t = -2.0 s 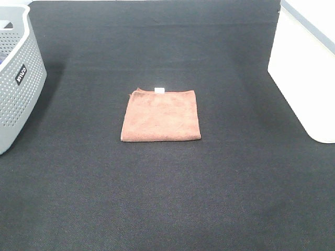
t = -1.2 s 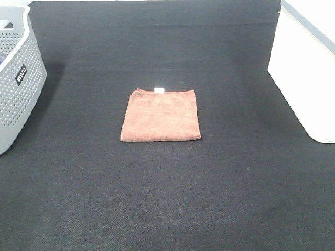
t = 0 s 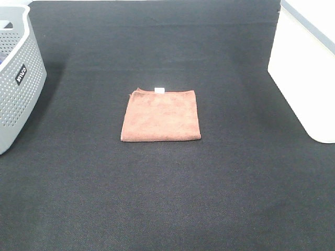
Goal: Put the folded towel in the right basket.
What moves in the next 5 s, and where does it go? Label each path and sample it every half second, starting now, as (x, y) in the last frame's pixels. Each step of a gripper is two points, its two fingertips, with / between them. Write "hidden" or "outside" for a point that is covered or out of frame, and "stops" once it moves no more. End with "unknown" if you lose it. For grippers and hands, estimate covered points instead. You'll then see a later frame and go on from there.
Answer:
black robot gripper: outside outside outside outside outside outside outside (259, 41)/(298, 37) (211, 74)/(244, 77) (188, 97)/(214, 104) (185, 105)/(208, 113)

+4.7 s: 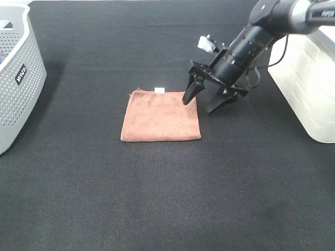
folded orange towel: (161, 116) (161, 116) (161, 116) (164, 112) (181, 94) (198, 76) (243, 27) (297, 11) (329, 20) hidden hidden
black robot gripper: (185, 104)/(209, 112) (184, 106)/(207, 113) (183, 108)/(205, 114) (183, 104)/(202, 109) (192, 77)/(203, 79) (200, 49)/(205, 50) (231, 4)/(234, 4) outside outside outside outside

